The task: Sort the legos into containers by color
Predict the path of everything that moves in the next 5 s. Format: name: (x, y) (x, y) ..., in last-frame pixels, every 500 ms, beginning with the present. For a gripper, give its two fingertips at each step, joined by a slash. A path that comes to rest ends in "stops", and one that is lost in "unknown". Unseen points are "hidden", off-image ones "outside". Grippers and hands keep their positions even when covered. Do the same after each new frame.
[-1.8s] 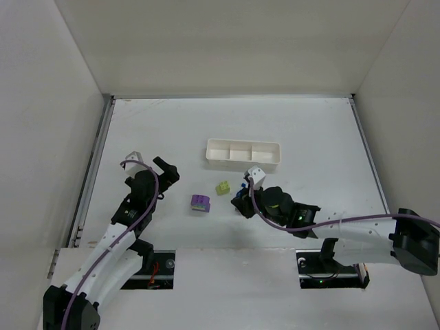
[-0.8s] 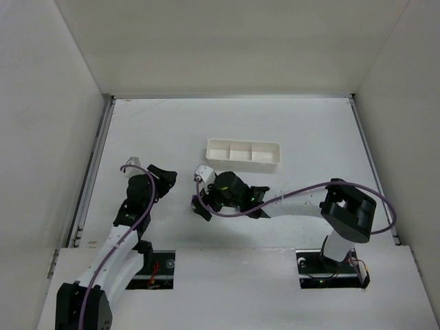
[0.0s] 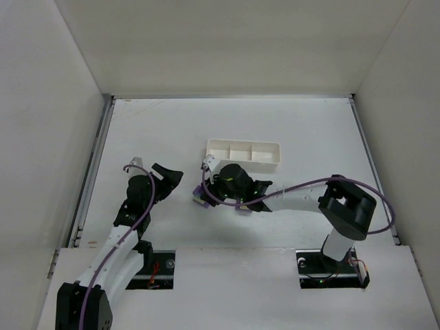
purple rounded lego with blue flower print: (202, 193) (208, 172) (211, 153) (212, 150) (215, 151) (238, 151) (262, 151) hidden hidden (271, 157) (271, 157)
lime green lego brick: (201, 197) (203, 176) (203, 157) (203, 153) (202, 154) (208, 160) (213, 166) (217, 166) (218, 161) stops
purple lego brick: (201, 200) (202, 180) (199, 162) (198, 158) (197, 158) (202, 164) (207, 169) (211, 168) (212, 164) stops
robot's left gripper: (171, 182)/(181, 173) (190, 165)/(199, 158) (196, 157)/(204, 152) (198, 154)/(202, 150) (197, 154)/(200, 151) (193, 156)/(196, 154) (205, 167)/(209, 165) (212, 166)/(217, 164) (214, 160)/(216, 158) stops
robot's right gripper: (201, 195)/(206, 190) (221, 150)/(226, 150) (214, 150)/(216, 153) (212, 149)/(213, 152) (217, 149)/(218, 153) (241, 145)/(244, 148) (264, 153)/(270, 154) (262, 147)/(277, 150) (227, 157)/(235, 159) (220, 158)/(221, 161) (219, 160)/(220, 162)

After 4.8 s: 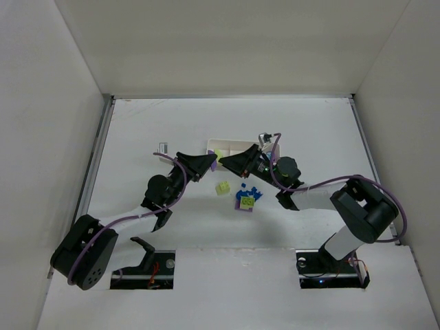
lime green lego brick: (218, 157) (223, 161) (229, 148) (224, 143) (215, 152) (215, 153) (215, 153) (215, 153) (215, 153) hidden (215, 153)
purple lego brick: (212, 161) (212, 167) (202, 167) (198, 168) (198, 170) (224, 160) (259, 146) (270, 151) (274, 155) stops
robot's left gripper: (214, 157)/(216, 154) (214, 163)/(215, 161) (199, 161)/(201, 158) (196, 164)/(199, 162) (196, 166)/(199, 164) (220, 157)/(224, 156) (256, 146)/(263, 146) (266, 150)/(273, 151) (262, 146)/(277, 150) (233, 154)/(242, 155) (217, 176)/(224, 177)
robot's right gripper: (220, 159)/(220, 161) (223, 164)/(223, 166) (228, 150)/(231, 152) (223, 145)/(229, 146) (217, 146)/(227, 148) (256, 137)/(261, 138) (291, 144)/(302, 150) (296, 144)/(307, 150) (293, 144)/(304, 151) (275, 156)/(279, 157) (239, 200)/(258, 194)

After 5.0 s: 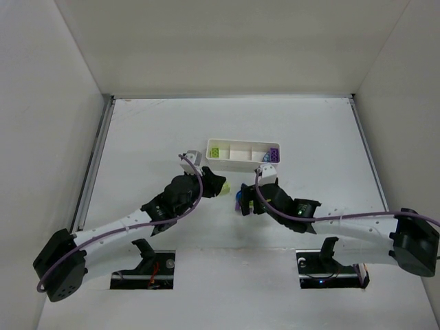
lime green lego brick: (247, 202) (247, 202) (247, 202) (247, 202) (247, 202) hidden hidden (239, 173) (232, 167) (228, 163) (225, 160)
lime green lego brick: (245, 204) (245, 204) hidden hidden hidden hidden hidden (235, 175) (227, 168) (223, 162) (220, 159)
purple curved lego brick: (243, 206) (243, 206) (243, 206) (243, 206) (244, 206) (244, 205) (239, 192) (233, 180) (222, 169) (217, 163) (213, 159)
robot's left gripper: (217, 176)/(224, 177) (204, 178)/(211, 178) (199, 178)/(206, 178) (198, 179)/(206, 179) (199, 179)/(206, 179) (198, 178)/(206, 178) (198, 178)/(206, 178) (198, 176)/(208, 175) (204, 171)/(212, 169) (207, 168)/(214, 165) (209, 166)/(215, 162)
robot's right gripper: (239, 200)/(258, 194) (237, 203)/(256, 190) (238, 206)/(252, 191) (239, 206)/(248, 195) (239, 206)/(248, 197) (240, 204)/(246, 198) (244, 206)/(249, 201) (237, 186)/(244, 182) (225, 170)/(230, 171) (222, 164)/(224, 167) (221, 161)/(222, 164)

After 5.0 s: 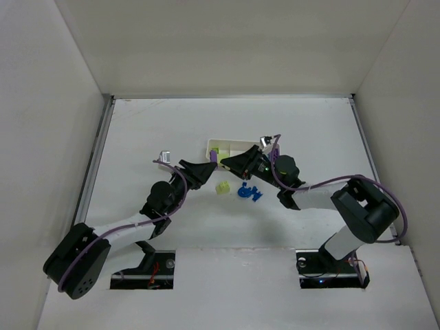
lime green lego brick: (225, 160) (224, 160) (226, 161) (234, 158) (226, 147) (215, 149) stops
lime green lego brick: (220, 159) (219, 159) (219, 159) (207, 156) (201, 163) (198, 168) (201, 169) (204, 168) (207, 168) stops
purple curved lego brick: (213, 159) (212, 159) (212, 159) (200, 158) (194, 163) (191, 168) (194, 169) (198, 168) stops
robot's left gripper: (209, 166)/(215, 162) (211, 159)/(214, 157) (211, 159)/(213, 157) (199, 156)/(201, 154) (193, 163)/(196, 161) (189, 168)/(192, 166) (192, 170)/(195, 167) (197, 168)/(198, 164) (201, 169)/(201, 165) stops
robot's right gripper: (221, 161)/(222, 164) (220, 160)/(220, 164) (222, 160)/(222, 164) (231, 157)/(232, 161) (224, 143)/(229, 144) (217, 149)/(226, 150) (225, 150)/(232, 151) (213, 163)/(219, 165) (208, 166)/(211, 168) (206, 166)/(208, 168) (209, 168)/(211, 169)

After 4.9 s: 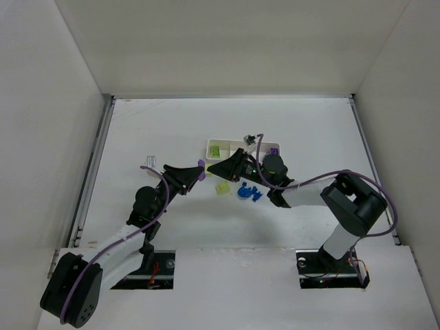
lime green lego brick: (208, 170) (214, 157) (219, 149) (225, 153) (225, 153) hidden (225, 153) stops
purple curved lego brick: (201, 171) (195, 168) (192, 168) (195, 170) (221, 164) (253, 154) hidden hidden (255, 153) stops
robot's left gripper: (200, 170)/(201, 166) (190, 166)/(192, 163) (190, 167)/(192, 164) (194, 170)/(197, 167) (225, 166)/(229, 164) (256, 155)/(262, 154) (263, 152)/(270, 152) (256, 154)/(271, 156) (222, 144)/(234, 144) (192, 175)/(202, 172) (189, 180)/(198, 177)
robot's right gripper: (209, 167)/(210, 169) (220, 160)/(222, 162) (218, 143)/(223, 145) (217, 147)/(227, 149) (264, 140)/(267, 141) (282, 153)/(291, 157) (286, 151)/(294, 155) (289, 153)/(297, 157) (255, 166)/(263, 166) (219, 185)/(233, 179) (222, 185)/(231, 182)

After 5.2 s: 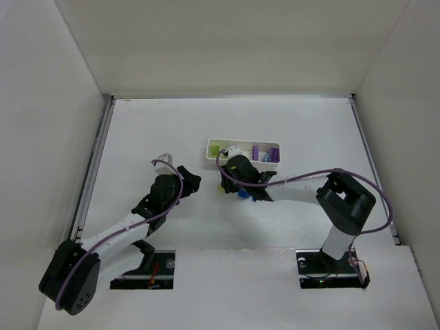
lime green lego brick: (225, 186) (226, 182) (225, 173) (224, 170) (225, 169) (228, 165) (235, 156) (228, 146) (223, 147) stops
lime green lego brick: (223, 188) (223, 184) (221, 175) (220, 172) (220, 170) (217, 168) (209, 166) (210, 168) (212, 166) (214, 151) hidden
robot's left gripper: (189, 180)/(199, 177) (197, 177)/(212, 175) (208, 171)/(223, 174) (213, 170)/(224, 171) (216, 169)/(222, 168) (217, 168)/(221, 167) (204, 166)/(207, 165) (204, 168)/(207, 167) (206, 165)/(209, 165) (211, 151)/(215, 150) (211, 147)/(217, 147)
robot's right gripper: (223, 184)/(229, 181) (227, 172)/(233, 171) (223, 171)/(227, 172) (223, 167)/(227, 169) (223, 166)/(227, 167) (225, 165)/(228, 166) (234, 154)/(237, 156) (227, 144)/(232, 146) (220, 145)/(228, 148) (243, 150)/(248, 151) (248, 155)/(257, 157)

